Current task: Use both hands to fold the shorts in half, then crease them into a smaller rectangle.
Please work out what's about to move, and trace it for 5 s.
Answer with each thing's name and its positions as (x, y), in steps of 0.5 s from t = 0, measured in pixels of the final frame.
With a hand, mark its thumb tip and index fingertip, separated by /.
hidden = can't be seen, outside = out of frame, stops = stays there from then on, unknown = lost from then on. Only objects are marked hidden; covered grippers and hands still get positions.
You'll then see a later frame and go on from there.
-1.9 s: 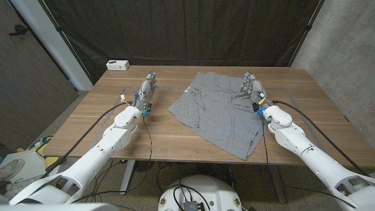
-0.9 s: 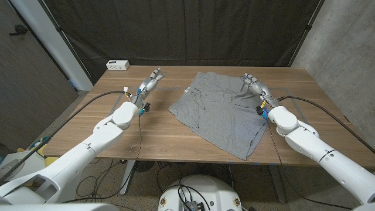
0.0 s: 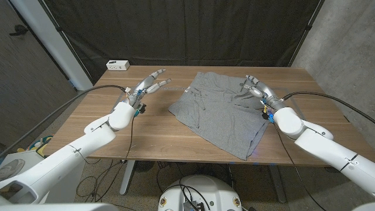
left robot hand: (171, 80)/(165, 70) (173, 86)/(168, 74) (175, 92)/(171, 77) (173, 98)/(172, 81) (171, 104)/(173, 84) (168, 109)/(172, 88) (166, 111)/(172, 89) (164, 112)/(172, 92) (164, 113)/(173, 94) (164, 113)/(174, 96) (166, 112)/(176, 98)
right robot hand: (241, 85)/(246, 76) (242, 90)/(247, 79) (241, 96)/(248, 84) (240, 103)/(248, 89) (239, 110)/(247, 95) (237, 117)/(245, 101) (236, 123)/(242, 107) (235, 130)/(241, 115) (234, 136)/(240, 122) (234, 141)/(240, 127) (235, 147)/(240, 132)

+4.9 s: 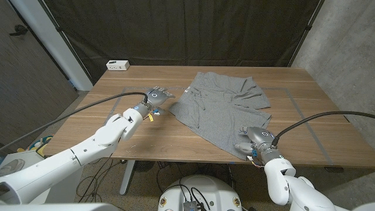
grey shorts: (223, 110) (223, 110) (223, 110) (223, 110) (222, 109) (220, 108) (218, 107) (217, 107) (216, 106) (214, 106) (212, 107)
left robot hand: (165, 113)/(175, 97) (168, 112)/(178, 98) (170, 111)/(179, 101) (172, 110)/(179, 105) (173, 110)/(178, 106) (171, 111)/(175, 108) (168, 114)/(172, 111) (168, 115)/(171, 111) (167, 113)/(171, 110) (164, 112)/(168, 109) (160, 111)/(163, 108)
right robot hand: (235, 146)/(240, 131) (235, 151)/(240, 137) (236, 155)/(240, 141) (238, 151)/(239, 144) (240, 148)/(240, 143) (242, 144)/(242, 139) (245, 140)/(244, 136) (250, 136)/(249, 132) (254, 133)/(253, 129) (255, 129)/(254, 125) (254, 123)/(253, 119)

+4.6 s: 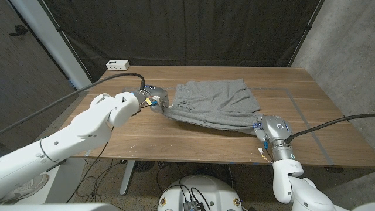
grey shorts: (213, 106) (212, 107) (210, 107) (208, 106) (207, 106) (205, 105) (204, 104) (203, 103) (203, 101) (202, 99) (201, 97)
left robot hand: (163, 112)/(167, 109) (159, 111)/(162, 108) (155, 109)/(158, 105) (151, 105)/(154, 101) (149, 100)/(153, 95) (149, 95)/(153, 91) (150, 93)/(154, 89) (149, 91)/(153, 87) (149, 88)/(152, 84) (149, 85)/(151, 82) (148, 83)/(151, 79)
right robot hand: (255, 128)/(254, 124) (253, 122)/(253, 118) (252, 116)/(251, 112) (250, 108)/(249, 104) (247, 100)/(246, 97) (244, 95)/(243, 92) (240, 92)/(240, 88) (238, 88)/(238, 85) (237, 84)/(237, 81) (236, 81)/(235, 78) (235, 78)/(234, 75)

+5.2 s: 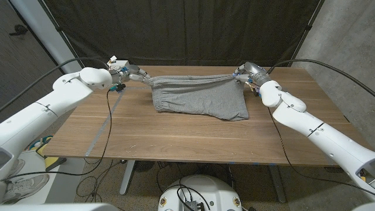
left robot hand: (149, 81)/(152, 79) (151, 80)/(153, 77) (151, 78)/(153, 76) (152, 78)/(153, 76) (151, 77)/(153, 75) (151, 76)/(154, 74) (155, 73)/(149, 68) (157, 75)/(150, 67) (159, 78)/(152, 66) (161, 84)/(153, 68) (161, 91)/(155, 71)
right robot hand: (234, 77)/(233, 74) (233, 75)/(231, 72) (232, 73)/(230, 70) (230, 72)/(228, 69) (228, 73)/(228, 67) (224, 75)/(229, 67) (226, 69)/(230, 62) (227, 69)/(231, 62) (226, 73)/(230, 66) (223, 80)/(227, 72) (222, 86)/(225, 77)

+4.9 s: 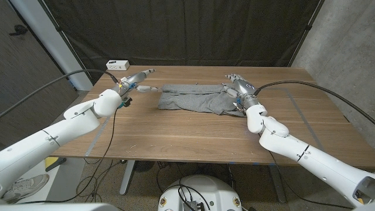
left robot hand: (162, 90)/(155, 70) (160, 94)/(158, 74) (160, 96)/(162, 78) (161, 100)/(165, 83) (161, 103)/(166, 87) (162, 105)/(167, 92) (163, 105)/(168, 95) (165, 105)/(170, 98) (166, 105)/(169, 100) (165, 103)/(168, 99) (165, 100)/(168, 97)
right robot hand: (222, 84)/(226, 76) (221, 90)/(224, 82) (220, 97)/(222, 88) (219, 102)/(219, 95) (219, 105)/(217, 100) (219, 107)/(217, 103) (220, 109)/(218, 104) stops

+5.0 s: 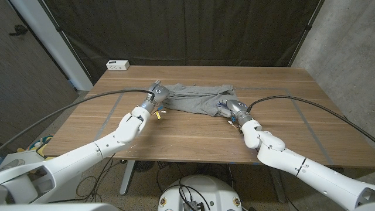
grey shorts: (202, 100) (202, 100) (203, 99) (204, 98) (205, 98) (206, 98) (208, 97) (209, 96) (209, 95) stops
left robot hand: (165, 100)/(168, 97) (166, 95)/(170, 91) (169, 90)/(172, 86) (171, 86)/(175, 81) (174, 82)/(179, 78) (177, 79)/(181, 73) (180, 75)/(184, 69) (185, 72)/(189, 66) (191, 69)/(196, 63) (198, 67)/(203, 62) (206, 67)/(211, 63)

